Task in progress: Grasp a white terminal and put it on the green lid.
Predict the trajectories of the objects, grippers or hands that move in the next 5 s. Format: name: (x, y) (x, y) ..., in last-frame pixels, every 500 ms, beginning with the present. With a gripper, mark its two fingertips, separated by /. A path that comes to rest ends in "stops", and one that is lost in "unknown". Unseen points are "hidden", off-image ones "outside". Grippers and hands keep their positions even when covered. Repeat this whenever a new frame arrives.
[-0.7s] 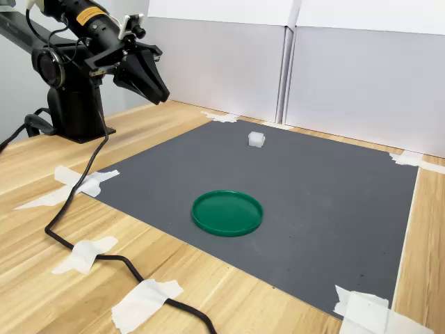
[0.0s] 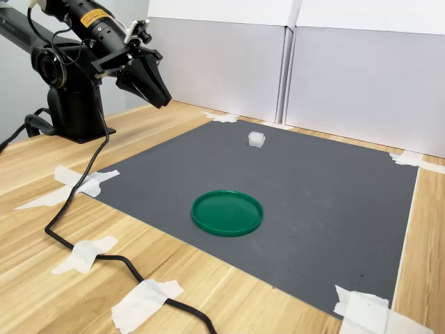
black robot gripper: (159, 106)/(167, 104) (163, 94)/(170, 92) (165, 81)/(171, 78) (166, 70)/(172, 67) (176, 77)/(180, 75) (203, 92)/(207, 90) (230, 107)/(233, 106) (240, 119)/(242, 117) (238, 128)/(241, 127) (236, 138)/(239, 136) (249, 136)/(252, 134)

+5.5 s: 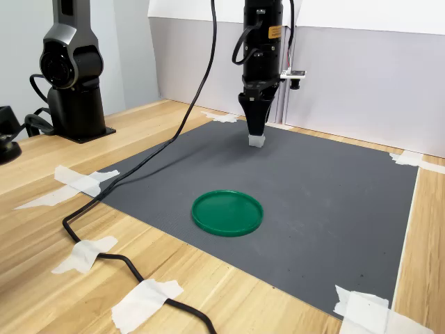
white terminal block: (257, 139) (257, 139) (257, 139) (254, 140) (251, 141) (217, 177) (218, 198) stops
black robot gripper: (255, 135)/(257, 133) (252, 141)/(256, 139) (254, 146)/(257, 143) (252, 146)/(255, 142) (248, 145)/(252, 141) (213, 182)/(222, 176) (215, 202)/(224, 196) (209, 132)/(217, 126) (204, 62)/(210, 56) (166, 50)/(171, 45) (147, 67)/(151, 61)

